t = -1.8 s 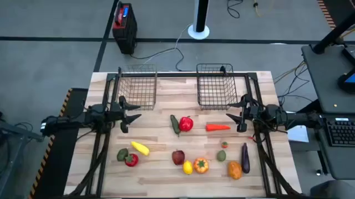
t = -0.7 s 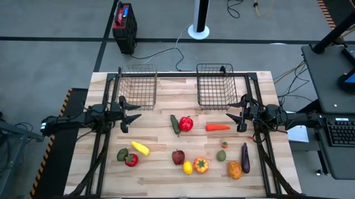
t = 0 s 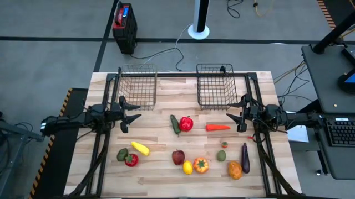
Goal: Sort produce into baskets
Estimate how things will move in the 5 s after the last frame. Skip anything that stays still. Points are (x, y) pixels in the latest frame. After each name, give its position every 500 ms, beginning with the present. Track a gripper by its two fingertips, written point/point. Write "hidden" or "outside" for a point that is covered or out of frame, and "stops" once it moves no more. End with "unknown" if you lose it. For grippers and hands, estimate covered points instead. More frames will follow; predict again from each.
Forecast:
robot's left gripper: (141, 108)/(142, 115) (141, 108)/(142, 115) (141, 108)/(142, 115) (141, 108)/(142, 115) (136, 102)/(134, 107) (136, 101)/(135, 105) (137, 105)/(133, 111) (147, 104)/(148, 111) (150, 108)/(151, 116) (152, 106)/(152, 114) (153, 106)/(153, 113)
robot's right gripper: (224, 115)/(225, 107) (224, 115)/(225, 106) (224, 115)/(225, 107) (224, 115)/(225, 106) (225, 114)/(224, 108) (226, 108)/(226, 102) (223, 111)/(223, 104) (215, 119)/(217, 112) (220, 133)/(221, 125) stops

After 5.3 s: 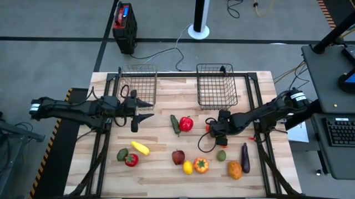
orange carrot: (217, 127) (217, 128) (211, 120) (197, 101) (206, 93) (215, 85) (219, 83) (219, 83) stops
robot's right gripper: (216, 132)/(217, 124) (217, 132)/(217, 127) (209, 129)/(210, 127) (196, 102)/(197, 100) (215, 76)/(218, 75) (218, 79)/(220, 78) (218, 86)/(220, 85) stops

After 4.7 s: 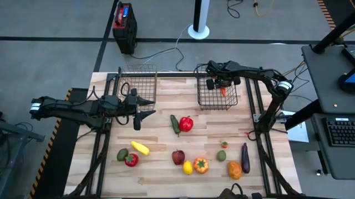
orange carrot: (221, 85) (220, 86) (220, 86) (219, 86) (218, 86) (218, 87) (218, 87) (218, 87) (214, 86) (211, 86) (210, 87)
robot's right gripper: (220, 86)/(223, 85) (219, 86)/(222, 85) (218, 86)/(220, 86) (217, 86)/(220, 86) (216, 86)/(219, 86) (216, 87)/(219, 87) (216, 88)/(219, 88) (215, 88)/(218, 87) (211, 84)/(214, 83) (208, 87)/(211, 86) (208, 88)/(211, 87)

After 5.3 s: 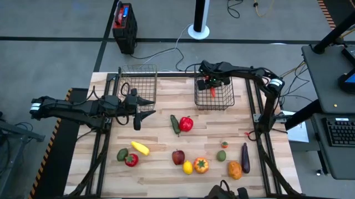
robot's left gripper: (155, 103)/(156, 111) (155, 103)/(156, 111) (155, 103)/(156, 111) (155, 106)/(156, 114) (157, 122)/(155, 130) (152, 139)/(149, 147) (150, 144)/(147, 154) (149, 144)/(146, 154) stops
robot's right gripper: (209, 86)/(212, 86) (210, 86)/(213, 85) (209, 86)/(214, 85) (207, 81)/(212, 79) (202, 103)/(206, 99) (196, 120)/(199, 114) (196, 122)/(200, 114) stops

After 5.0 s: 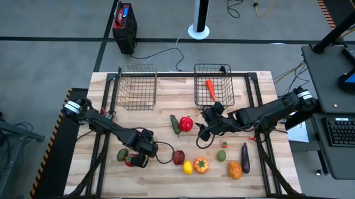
yellow corn cob: hidden hidden hidden (156, 136) (160, 133) (163, 134) (166, 134) (169, 129) (181, 114) (201, 90) (214, 81)
robot's left gripper: (149, 146)/(145, 156) (148, 147)/(145, 155) (150, 146)/(148, 152) (163, 135)/(161, 142) (161, 130)/(160, 138) (163, 129)/(162, 137) (167, 131)/(167, 139) (167, 126)/(167, 137) (162, 121)/(163, 132) (159, 116)/(161, 127) (159, 115)/(161, 126)
robot's right gripper: (195, 123)/(201, 114) (195, 123)/(201, 113) (195, 123)/(201, 114) (190, 126)/(194, 115) (177, 136)/(179, 125) (167, 139)/(169, 128) (166, 139)/(168, 130) (167, 136)/(168, 132) (183, 115)/(185, 111) (205, 90)/(208, 89) (217, 86)/(220, 85)

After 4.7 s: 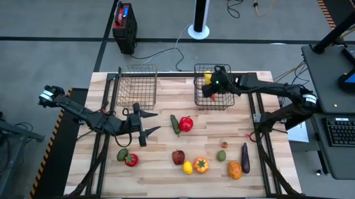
yellow corn cob: (209, 80) (218, 81) (220, 83) (220, 83) (220, 84) (219, 85) (219, 86) (219, 86) (218, 88) (218, 91) (218, 93)
robot's left gripper: (158, 115)/(161, 126) (159, 115)/(161, 126) (159, 115)/(161, 126) (159, 115)/(161, 126) (159, 115)/(161, 126) (159, 115)/(161, 126) (159, 115)/(161, 126) (159, 115)/(161, 126) (159, 115)/(161, 126) (159, 115)/(161, 126) (162, 126)/(162, 137)
robot's right gripper: (209, 87)/(212, 86) (218, 87)/(221, 85) (218, 86)/(222, 84) (217, 85)/(221, 84) (218, 86)/(221, 85) (218, 88)/(221, 87) (217, 87)/(220, 86) (216, 87)/(220, 86) (215, 87)/(220, 85) (215, 87)/(220, 85) (209, 86)/(215, 84)

